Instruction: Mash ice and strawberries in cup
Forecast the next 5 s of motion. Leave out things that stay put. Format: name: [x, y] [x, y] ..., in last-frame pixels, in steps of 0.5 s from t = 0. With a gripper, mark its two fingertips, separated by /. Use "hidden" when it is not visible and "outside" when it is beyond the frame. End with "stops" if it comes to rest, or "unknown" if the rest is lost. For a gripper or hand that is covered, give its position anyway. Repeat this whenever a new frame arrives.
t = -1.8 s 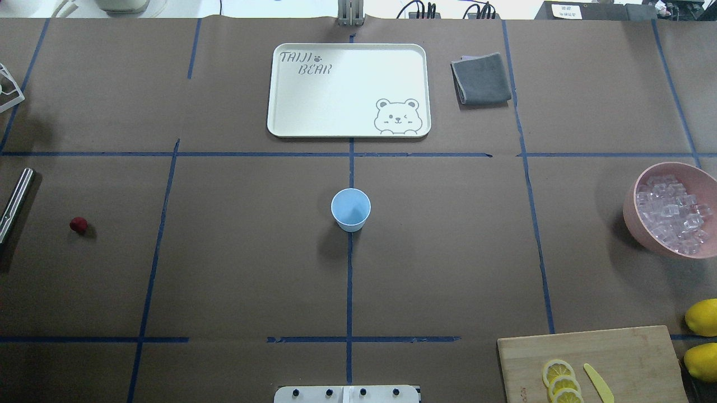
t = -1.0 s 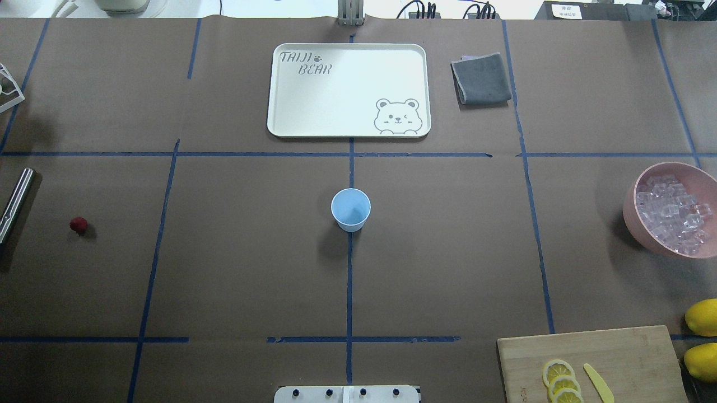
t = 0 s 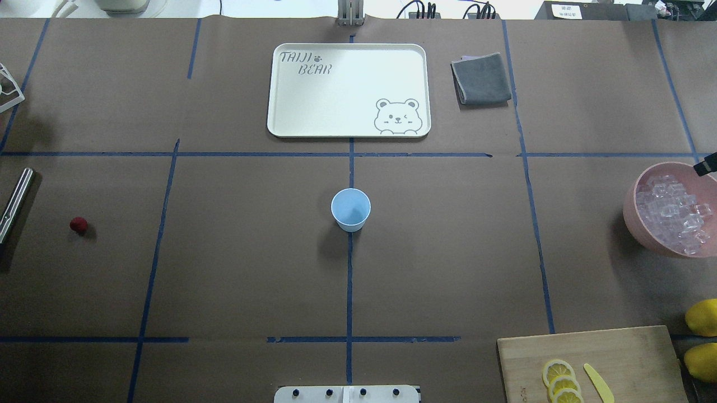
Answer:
clear ice cube: [658, 209] [658, 209] [658, 209] [658, 209] [658, 209] [657, 209] [656, 207] [654, 206] [585, 176] hidden hidden
robot's right gripper: [703, 171]/outside [659, 186]/[698, 179] [648, 201]/[684, 198] [649, 204]/[682, 201] [652, 207]/[682, 204] [651, 211]/[679, 208] [657, 212]/[670, 211] [650, 199]/[661, 197] [589, 168]/[599, 166] [454, 180]/[466, 179] [363, 195]/[375, 195]

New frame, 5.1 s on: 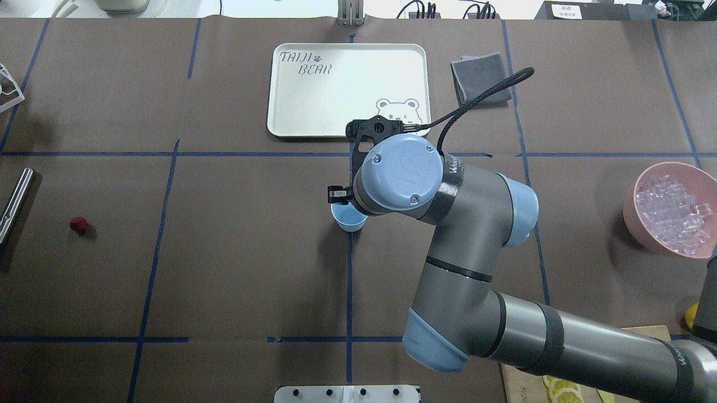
robot's right gripper: [359, 196]/[371, 196] [349, 200]/[363, 200] [333, 198]/[376, 199] [362, 178]/[408, 181] [481, 171]/[526, 165] [621, 188]/[665, 174] [670, 216]/[714, 202] [678, 224]/outside [680, 227]/outside [685, 227]/[709, 221] [685, 220]/[696, 217]

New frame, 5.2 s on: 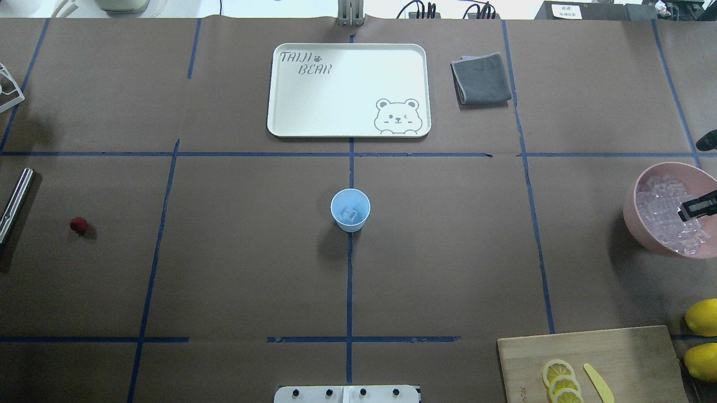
clear ice cube: [682, 215] [566, 181] [468, 183] [381, 192] [352, 209] stops
robot's right gripper: [676, 211]/[687, 208] [548, 183]/[558, 182] [423, 184]/[435, 185] [355, 191]/[366, 193] [346, 197]/[362, 200] [346, 185]/[389, 190] [463, 167]/[509, 163] [617, 167]/[662, 156] [682, 199]/outside [665, 197]/[703, 191] [665, 201]/[700, 193]

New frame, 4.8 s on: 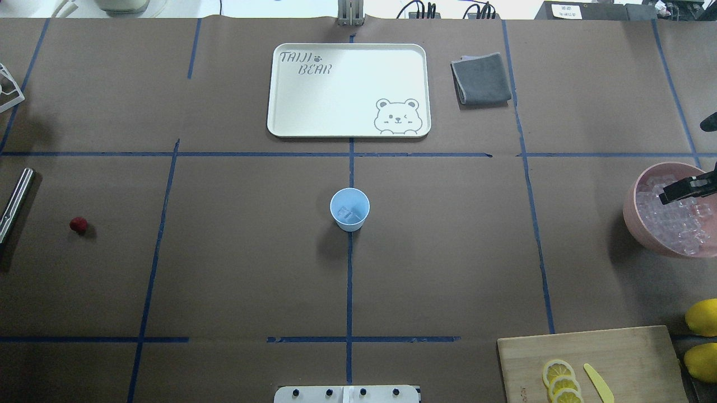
clear ice cube: [673, 209] [673, 209] [673, 209] [665, 191] [627, 169] [509, 159] [422, 168] hidden hidden [345, 212] [345, 212]
robot's right gripper: [663, 199]/[699, 193] [668, 205]/[702, 196] [672, 209]/[699, 201] [676, 201]/[686, 198] [637, 162]/[647, 160] [498, 156]/[509, 156] [383, 170]/[396, 171] [334, 195]/[346, 196] [330, 201]/[350, 204] [327, 184]/[373, 189] [412, 133]/[459, 135]

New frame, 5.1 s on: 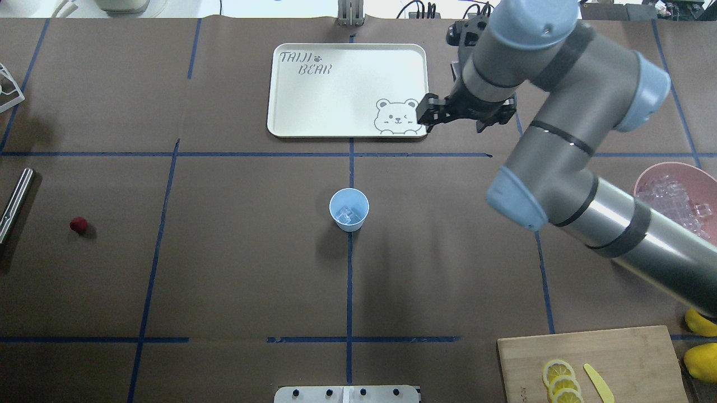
robot's left gripper: outside outside outside outside outside [5, 201]/[48, 201] [38, 213]/[80, 214] [53, 217]/[93, 219] [59, 224]/[98, 226] [72, 228]/[96, 230] [81, 226]/[94, 226]
robot's right gripper: [426, 128]/[473, 129] [580, 109]/[625, 100] outside outside stops

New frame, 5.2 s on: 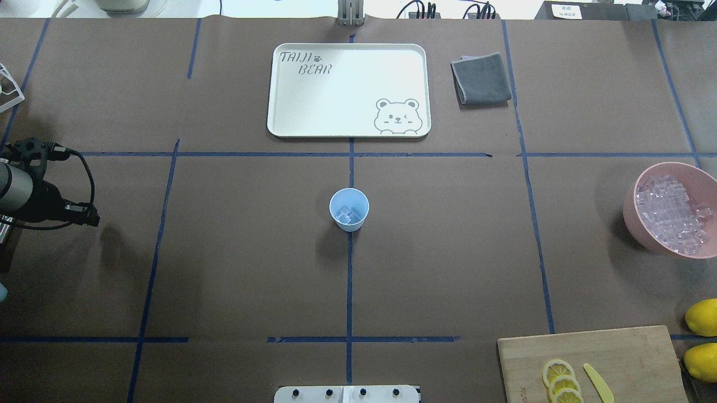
red strawberry: hidden hidden [227, 168] [332, 192] [343, 199] [346, 204] stops
robot's left gripper: [89, 218]/[102, 219] [146, 176]/[160, 177] [239, 171]/[254, 169] [329, 193]/[344, 191] [346, 201]/[363, 199] [327, 203]/[368, 198] [215, 183]/[261, 188] [40, 135]/[83, 149] outside outside/[19, 157] outside/[37, 178]

